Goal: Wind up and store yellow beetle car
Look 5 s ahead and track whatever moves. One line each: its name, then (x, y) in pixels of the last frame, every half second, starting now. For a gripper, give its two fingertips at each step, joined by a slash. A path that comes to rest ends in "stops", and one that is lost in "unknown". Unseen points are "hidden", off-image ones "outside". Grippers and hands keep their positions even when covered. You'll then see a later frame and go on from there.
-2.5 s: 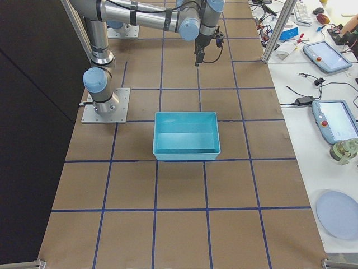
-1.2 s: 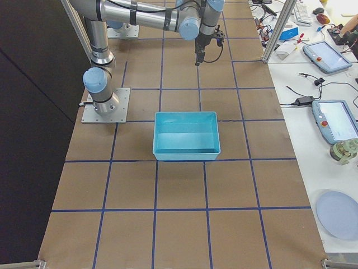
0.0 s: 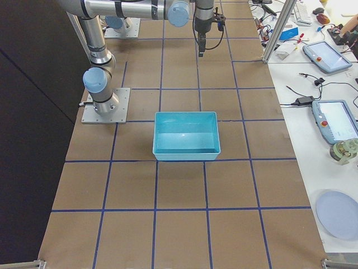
robot's left gripper: outside outside outside outside outside outside outside outside outside outside (213, 0)/outside
robot's right gripper: (200, 45)/(201, 56) (197, 46)/(197, 56) (197, 45)/(198, 56) (198, 45)/(198, 56) (198, 45)/(198, 56) (197, 46)/(198, 57) (195, 45)/(196, 56) stops

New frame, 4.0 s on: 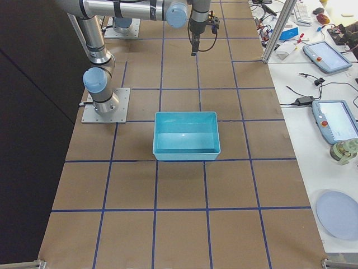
robot's left gripper: outside outside outside (214, 4)/(203, 3) (215, 7)/(204, 6) (215, 10)/(204, 9) (215, 12)/(204, 11) (216, 15)/(206, 14) (216, 16)/(205, 15) stops

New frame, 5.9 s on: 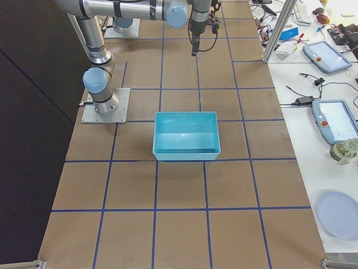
robot's left gripper: (213, 16)/(207, 15) (213, 16)/(208, 16) (214, 19)/(209, 19) (215, 24)/(210, 23) (216, 27)/(210, 27) (214, 31)/(208, 30) (213, 32)/(207, 32) stops

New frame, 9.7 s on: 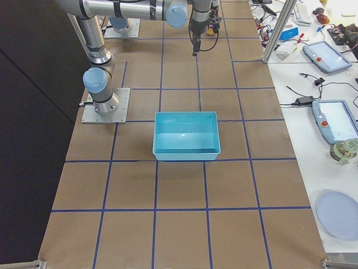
yellow toy beetle car: (210, 30) (210, 28) (210, 27) (210, 26) (210, 25) (210, 25) (210, 25) (209, 27) (208, 29) (206, 34) (203, 39)
robot's left gripper: (213, 31)/(208, 30) (213, 30)/(208, 29) (213, 29)/(208, 28) (213, 27)/(207, 26) (213, 26)/(208, 25) (213, 25)/(208, 24) (213, 24)/(208, 23) (216, 23)/(205, 21) stops

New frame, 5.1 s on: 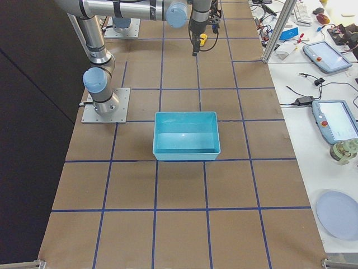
yellow toy beetle car: (202, 40) (199, 47) (195, 54) (192, 59) (190, 63) (189, 65) stops
robot's left gripper: (216, 23)/(205, 21) (216, 23)/(205, 21) (216, 23)/(205, 21) (216, 23)/(205, 21) (216, 23)/(205, 21) (216, 21)/(205, 20) (217, 18)/(206, 18) (219, 12)/(208, 14) (222, 3)/(213, 7) outside outside
robot's right gripper: (193, 44)/(194, 55) (193, 44)/(194, 55) (194, 44)/(194, 55) (194, 44)/(194, 55) (194, 44)/(194, 55) (194, 44)/(194, 55) (194, 45)/(194, 56) (194, 45)/(195, 56) (192, 44)/(194, 55) (186, 39)/(192, 49) (182, 38)/(191, 48)

